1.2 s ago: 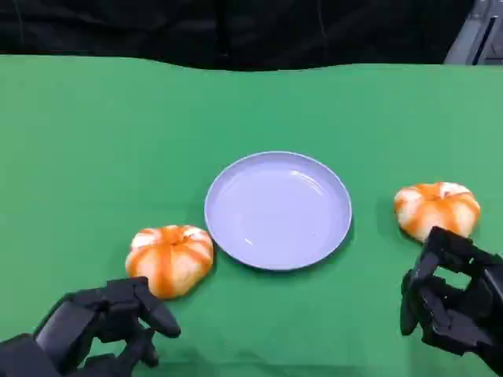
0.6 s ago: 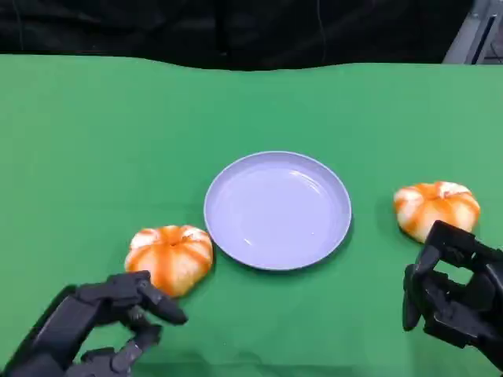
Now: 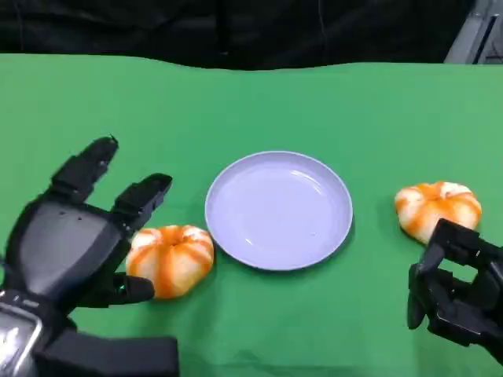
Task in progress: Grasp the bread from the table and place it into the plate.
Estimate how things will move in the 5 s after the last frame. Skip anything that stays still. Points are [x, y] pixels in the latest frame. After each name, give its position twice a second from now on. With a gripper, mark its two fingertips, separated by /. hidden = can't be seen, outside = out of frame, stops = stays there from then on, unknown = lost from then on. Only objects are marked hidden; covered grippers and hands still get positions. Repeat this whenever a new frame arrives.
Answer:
orange striped bread roll: [170, 260] [172, 257] [174, 254] [179, 246] [200, 215] [221, 184] [245, 166] [282, 198] [298, 213] [301, 216] [303, 219]
left gripper: [149, 290]/[166, 180] [153, 288]/[171, 197] [156, 286]/[175, 215] [164, 279]/[183, 223] [188, 248]/[203, 196] [212, 218]/[223, 169] [236, 198]/[246, 152] [255, 220]/[282, 171] [238, 259]/[263, 218] [197, 308]/[207, 283] [155, 357]/[151, 348]

